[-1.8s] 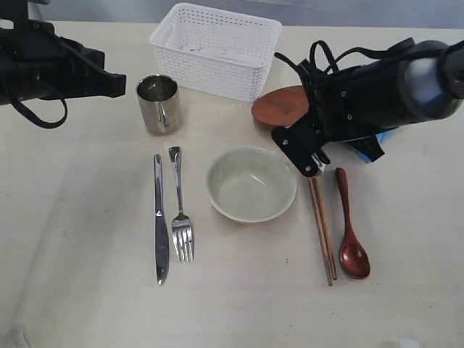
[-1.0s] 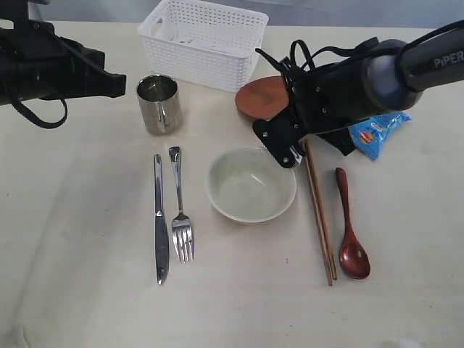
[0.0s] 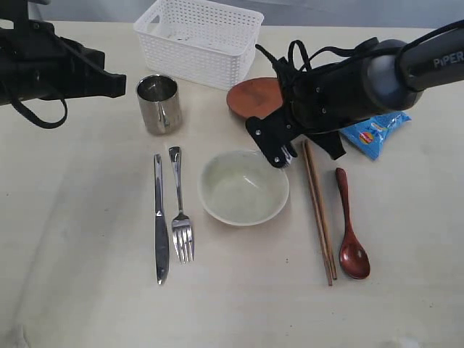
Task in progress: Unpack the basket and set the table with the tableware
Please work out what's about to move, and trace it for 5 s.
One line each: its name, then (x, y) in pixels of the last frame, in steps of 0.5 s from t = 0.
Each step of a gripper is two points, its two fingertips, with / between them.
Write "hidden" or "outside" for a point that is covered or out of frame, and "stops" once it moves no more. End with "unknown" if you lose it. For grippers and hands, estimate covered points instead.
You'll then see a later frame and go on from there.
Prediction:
blue snack packet: (363, 118) (363, 118) (363, 118) (363, 118) (363, 118) (363, 118) (361, 98) (311, 96) (278, 98) (276, 101) (273, 104)
robot's right gripper: (304, 113)/(301, 109) (311, 118)/(303, 106) (308, 81)/(307, 59) (336, 93)/(375, 76) (341, 111)/(383, 93) (341, 130)/(378, 114) (366, 99)/(368, 99) (294, 55)/(295, 54) (275, 94)/(301, 73) (283, 24)/(283, 24) (274, 93)/(274, 93)

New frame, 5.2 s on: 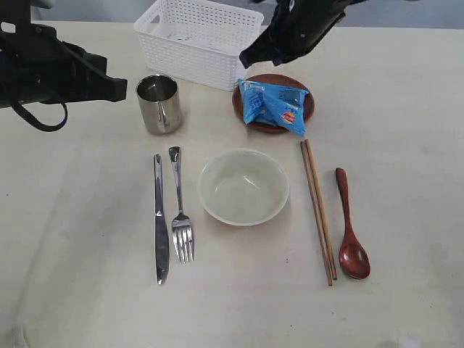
robot's left gripper: (103, 64)/(104, 64) (103, 64)/(104, 64) (105, 69)/(106, 69) (113, 88)/(113, 88) (134, 141)/(134, 141) (135, 176)/(135, 176) (166, 188)/(166, 188) (175, 193)/(175, 193) (177, 196)/(177, 196) (176, 202)/(176, 202) (175, 204)/(175, 204)
robot's right gripper: (276, 64)/(276, 64) (266, 102)/(266, 102) (273, 48)/(273, 48) (313, 22)/(313, 22) (306, 16)/(306, 16) (306, 18)/(306, 18) stops

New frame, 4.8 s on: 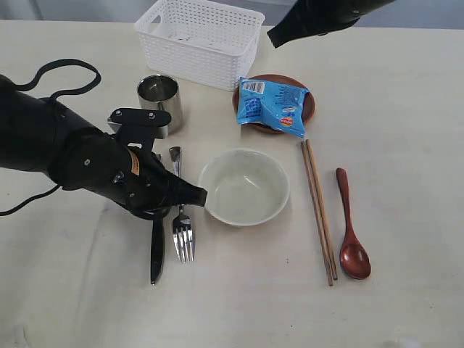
robot's left gripper: (176, 202)/(176, 202) (174, 205)/(174, 205) (172, 200)/(172, 200) (195, 164)/(196, 165) (176, 148)/(176, 148) (169, 140)/(169, 140) (170, 150)/(170, 150) (172, 149)/(172, 149) (173, 147)/(173, 147) (179, 147)/(180, 147) (180, 146)/(180, 146)

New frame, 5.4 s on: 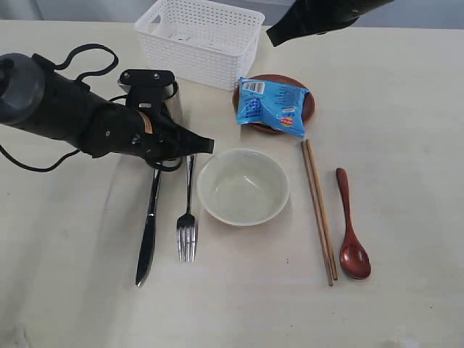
wooden chopstick: (321, 210) (321, 210) (321, 210) (321, 210) (321, 210) (321, 210) (324, 210) (328, 210) (330, 209) (319, 196) (289, 184)
dark red wooden spoon: (350, 226) (350, 226) (350, 226) (350, 226) (350, 226) (350, 226) (359, 226) (370, 226) (390, 222) (416, 212) (416, 211)
robot's left gripper: (186, 149)/(186, 149) (180, 134)/(180, 134) (153, 120)/(153, 120) (106, 134)/(106, 135) (76, 149)/(76, 149) stops
robot's right gripper: (303, 19)/(303, 19) (302, 19)/(302, 19) (335, 45)/(335, 45) (343, 123)/(343, 123) (318, 166)/(342, 159) (309, 176)/(331, 172) (313, 171)/(335, 167) (309, 173)/(330, 170) (317, 172)/(321, 171) (319, 147)/(323, 147) (267, 123)/(271, 123)

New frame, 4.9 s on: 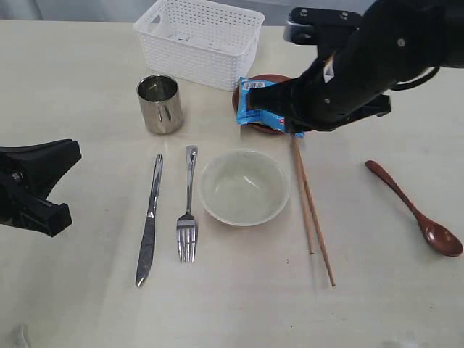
wooden chopstick: (302, 182) (241, 191) (231, 198) (233, 202) stops
wooden chopstick: (314, 215) (314, 215) (314, 215) (314, 215) (314, 215) (314, 215) (314, 215) (314, 213) (326, 207) (304, 160) (255, 173)
robot's right gripper: (292, 125)/(296, 125) (226, 143)/(230, 144) (233, 156)/(237, 156) (222, 147)/(249, 151) (313, 155)/(344, 151) (310, 197)/(336, 192) (302, 211)/(327, 206) (312, 208)/(315, 208) (322, 203)/(326, 203) (306, 156)/(310, 157) (255, 166)/(258, 167)

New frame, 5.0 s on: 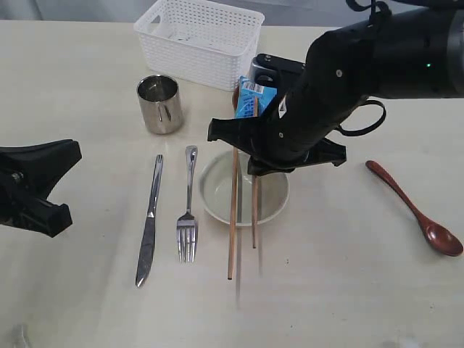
wooden chopstick: (255, 173) (258, 179) (258, 181) (258, 180) (257, 182) (257, 186) (257, 191) (257, 191) (254, 190) (249, 190) (246, 190)
robot's right gripper: (255, 166)/(258, 167) (257, 173)/(261, 174) (257, 174)/(261, 175) (257, 174)/(261, 175) (260, 179)/(264, 180) (258, 181)/(262, 181) (246, 178)/(273, 182) (226, 161)/(270, 165) (220, 182)/(261, 183) (231, 181)/(250, 184) (230, 179)/(249, 184)

